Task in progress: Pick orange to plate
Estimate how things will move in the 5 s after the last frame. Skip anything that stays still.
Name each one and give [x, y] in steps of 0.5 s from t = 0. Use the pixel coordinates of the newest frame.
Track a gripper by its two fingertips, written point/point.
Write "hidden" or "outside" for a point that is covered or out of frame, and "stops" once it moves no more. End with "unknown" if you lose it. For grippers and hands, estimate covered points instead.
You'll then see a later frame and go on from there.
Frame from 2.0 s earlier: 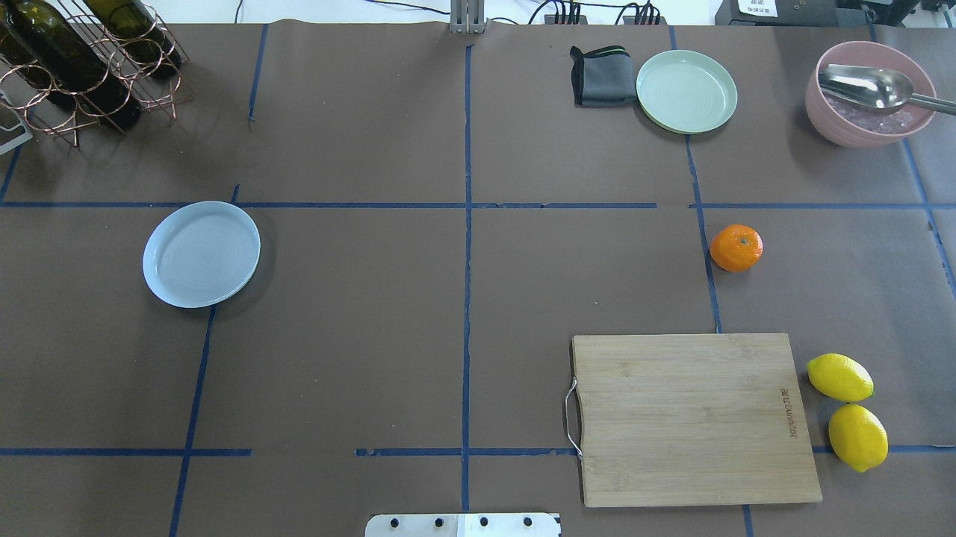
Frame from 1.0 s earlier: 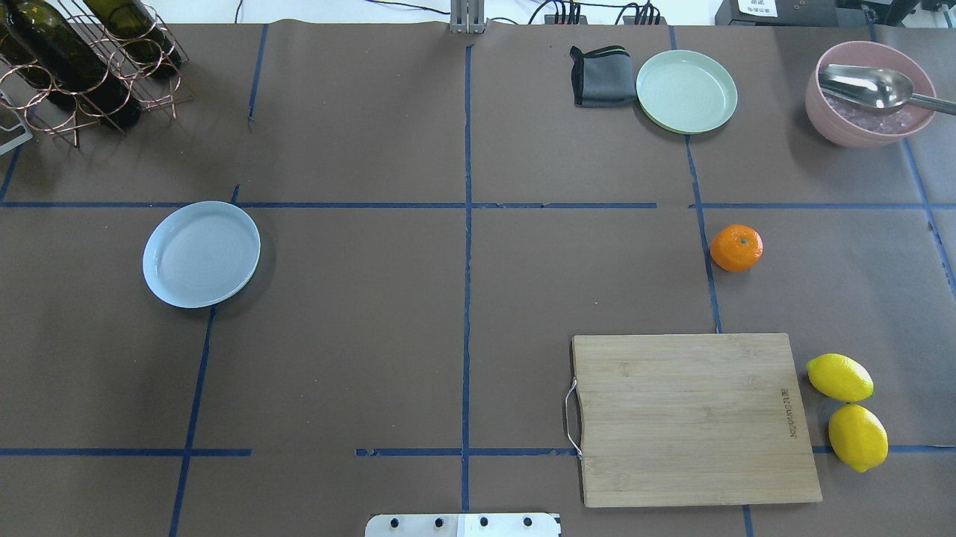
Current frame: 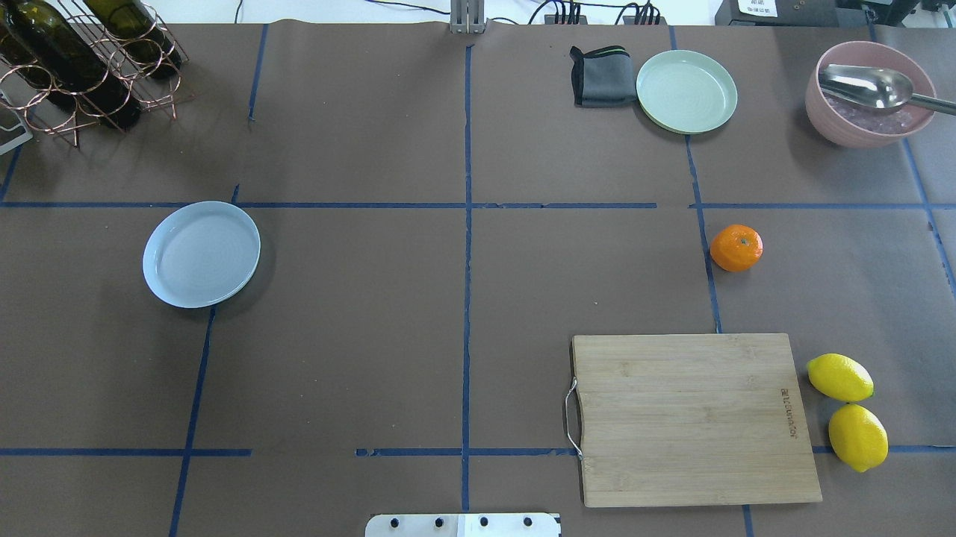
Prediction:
light blue plate: [202, 254] [202, 254] [202, 254] [202, 254] [202, 254] [202, 254] [204, 250] [213, 236] [223, 222] [325, 183] [414, 220]
robot's left gripper: outside [11, 213]/[63, 216] [47, 228]/[98, 228] [98, 249]/[149, 245] [124, 258]/[169, 255] [132, 257]/[169, 254] [142, 258]/[169, 256] [155, 258]/[159, 258] [164, 227]/[165, 227] [263, 190]/[264, 189] [376, 243]/[378, 242]
robot's right gripper: outside outside outside outside outside outside outside outside outside outside [888, 167]/[947, 171]

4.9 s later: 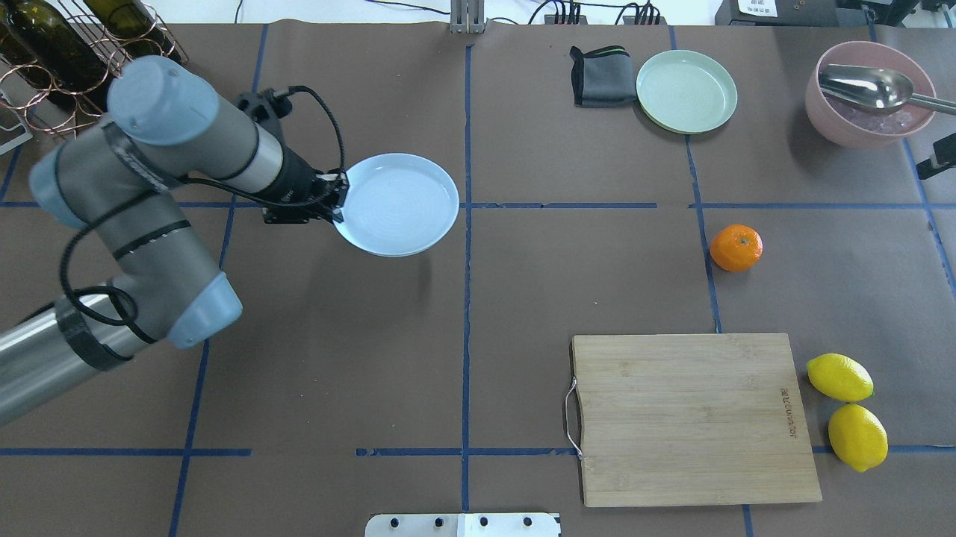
light blue plate: [396, 204] [459, 259] [468, 273] stops
orange: [735, 248] [735, 248] [735, 248] [735, 248] [735, 248] [735, 248] [735, 248] [731, 248] [705, 233] [603, 224] [546, 241]
robot's left gripper: [349, 225]/[351, 224] [409, 279]/[411, 278] [407, 289]/[419, 283] [355, 238]/[404, 218] [289, 186]/[347, 170] [271, 177]/[330, 162] [267, 178]/[326, 164] [267, 178]/[325, 164] [244, 172]/[304, 163] [182, 163]/[242, 165] [88, 147]/[149, 158]
robot's right gripper: [913, 171]/outside [843, 164]/[903, 168] [808, 164]/[868, 170] [769, 187]/[826, 189] [730, 226]/[785, 224] [717, 243]/[771, 239] [710, 246]/[763, 241] [710, 246]/[760, 242] [682, 229]/[723, 225] [589, 213]/[633, 215] [500, 233]/[544, 237]

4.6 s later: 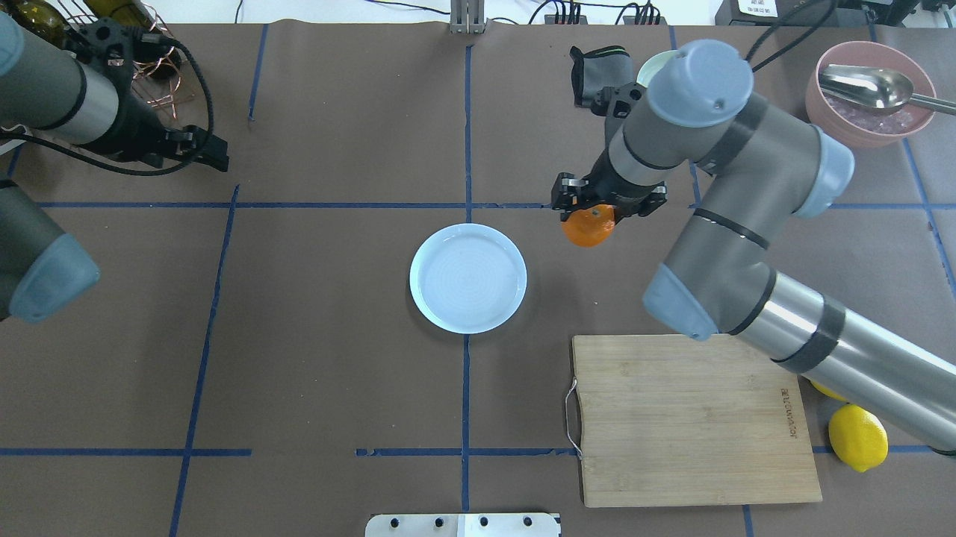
orange: [589, 222] [539, 244] [489, 265] [468, 269] stops
robot's left gripper: [170, 161]/[230, 164] [78, 146]/[139, 158] [58, 149]/[120, 162] [57, 149]/[118, 162] [35, 158]/[97, 175] outside outside outside outside outside outside
robot's right gripper: [573, 215]/[618, 218] [492, 238]/[536, 241] [462, 264]/[505, 265] [447, 264]/[492, 265] [445, 238]/[502, 241] [591, 207]/[652, 202] [792, 173]/[850, 160] outside outside outside outside

